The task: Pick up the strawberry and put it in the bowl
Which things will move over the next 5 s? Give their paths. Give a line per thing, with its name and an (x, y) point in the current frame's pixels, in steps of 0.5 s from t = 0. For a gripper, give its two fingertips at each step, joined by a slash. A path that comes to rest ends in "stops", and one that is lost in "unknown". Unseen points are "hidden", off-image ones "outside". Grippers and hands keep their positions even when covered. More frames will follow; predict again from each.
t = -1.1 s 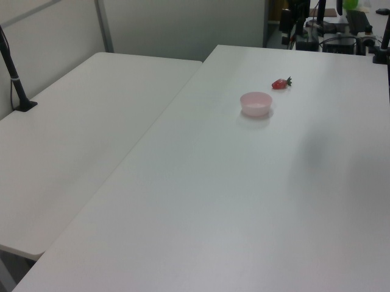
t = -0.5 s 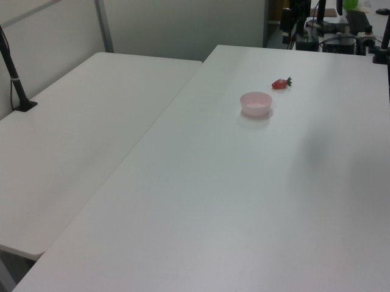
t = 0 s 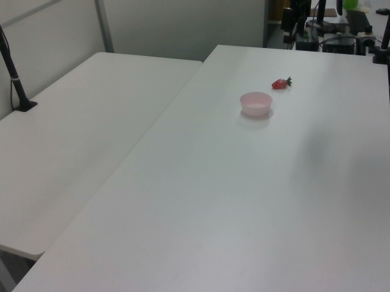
red strawberry: (281, 84) (281, 84) (281, 84) (281, 84) (281, 84) (282, 83) (282, 80) (274, 78) (262, 88) (255, 103) (255, 106)
gripper: (299, 34)/(288, 43) (303, 29)/(297, 39) (290, 58)/(286, 70) (281, 74)/(279, 87) (278, 79)/(276, 91) (278, 82)/(277, 89) (276, 79)/(275, 84) (268, 74)/(267, 80) (255, 86)/(253, 91) (253, 90)/(249, 99) (254, 83)/(248, 95)

